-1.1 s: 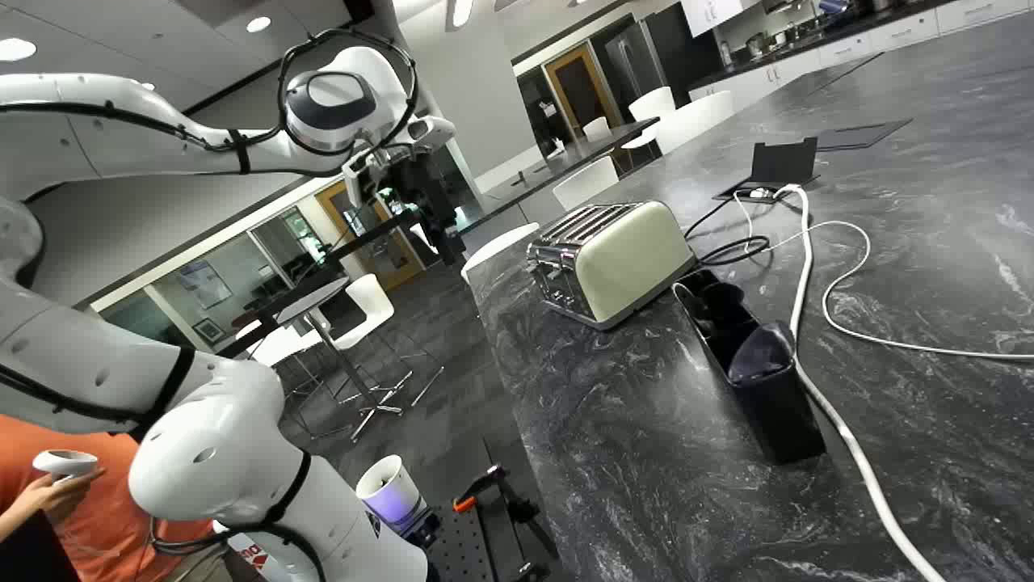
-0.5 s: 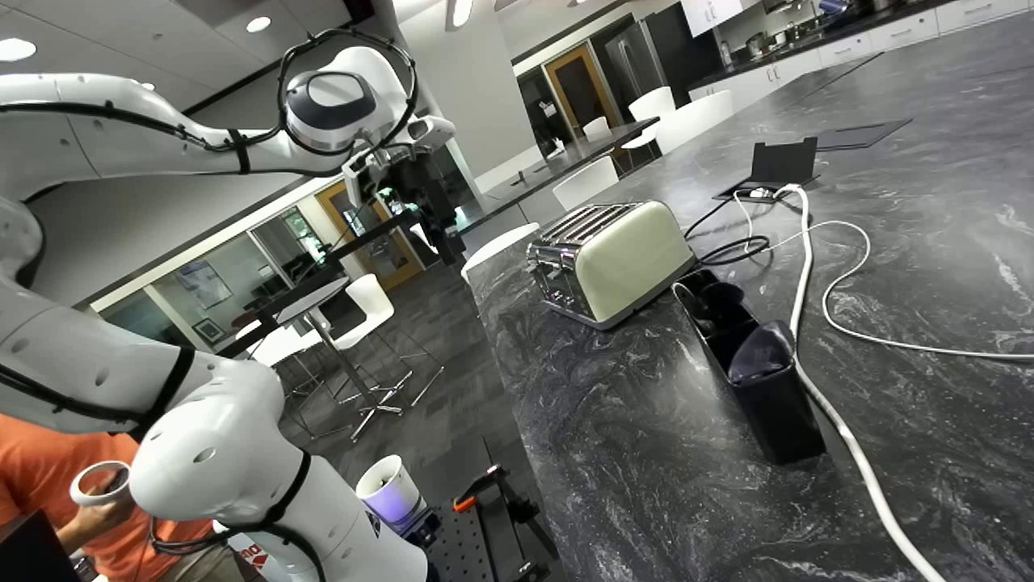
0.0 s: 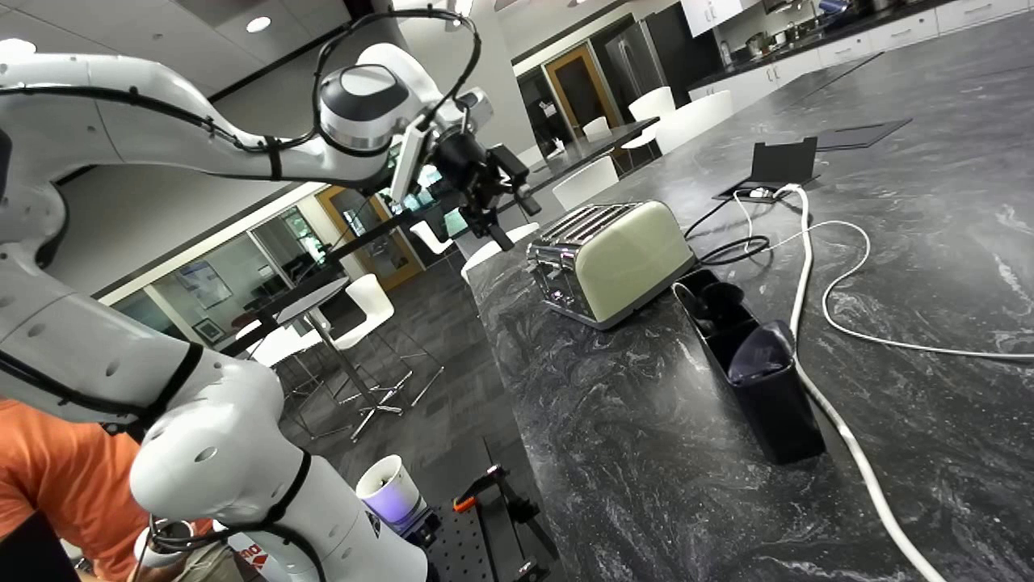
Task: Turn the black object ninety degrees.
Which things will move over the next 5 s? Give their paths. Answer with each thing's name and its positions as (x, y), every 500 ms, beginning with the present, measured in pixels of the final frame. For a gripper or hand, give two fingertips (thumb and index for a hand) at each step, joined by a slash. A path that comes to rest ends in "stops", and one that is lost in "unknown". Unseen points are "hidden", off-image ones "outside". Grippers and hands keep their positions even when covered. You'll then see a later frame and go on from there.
black plastic caddy: (750, 369) (750, 369) (750, 369) (750, 369) (750, 369) (750, 369) (750, 369) (749, 369) (745, 371) (708, 374) (618, 363)
human hand: (168, 527)/(191, 535) (144, 523)/(170, 532) (120, 518)/(149, 529) (109, 524)/(141, 530) (117, 527)/(147, 533) (120, 535)/(149, 546) (128, 537)/(156, 544) (131, 534)/(158, 540) (132, 511)/(160, 520) (122, 493)/(149, 506) (114, 469)/(137, 482)
gripper: (537, 213)/(511, 246) (618, 235)/(575, 271) (626, 245)/(582, 281) (662, 248)/(616, 289) (678, 277)/(631, 315) (684, 295)/(635, 328) (693, 304)/(651, 328) (692, 304)/(680, 311) (689, 307)/(686, 308) (665, 316)/(662, 318) (623, 309)/(619, 309)

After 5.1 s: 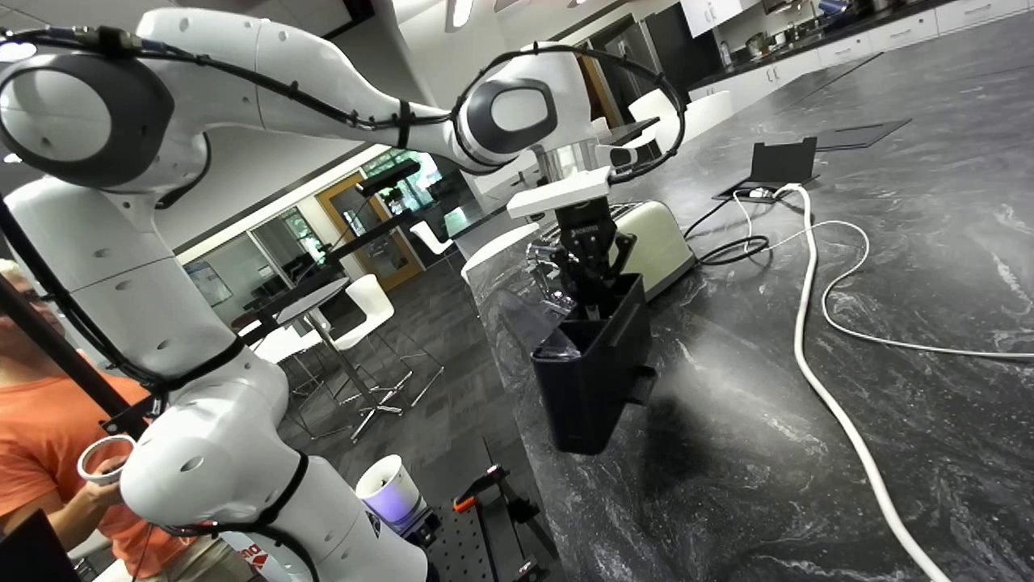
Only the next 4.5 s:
black plastic caddy: (595, 360) (575, 338) (555, 315) (575, 317) (602, 322) (628, 328) (638, 330) stops
human hand: (111, 462)/(134, 475) (139, 474)/(162, 486) (166, 487)/(190, 497) (177, 494)/(202, 505) (185, 502)/(211, 512) (193, 509)/(221, 520) (190, 508)/(219, 521) (156, 492)/(185, 504) (96, 471)/(126, 482) (40, 458)/(74, 467)
gripper: (608, 303)/(606, 304) (579, 279)/(577, 279) (585, 264)/(583, 264) (622, 257)/(620, 257) (649, 261)/(647, 261) (668, 274)/(667, 274) (677, 280)/(675, 279) (686, 275)/(668, 273) (672, 250)/(639, 251) (617, 220)/(582, 229)

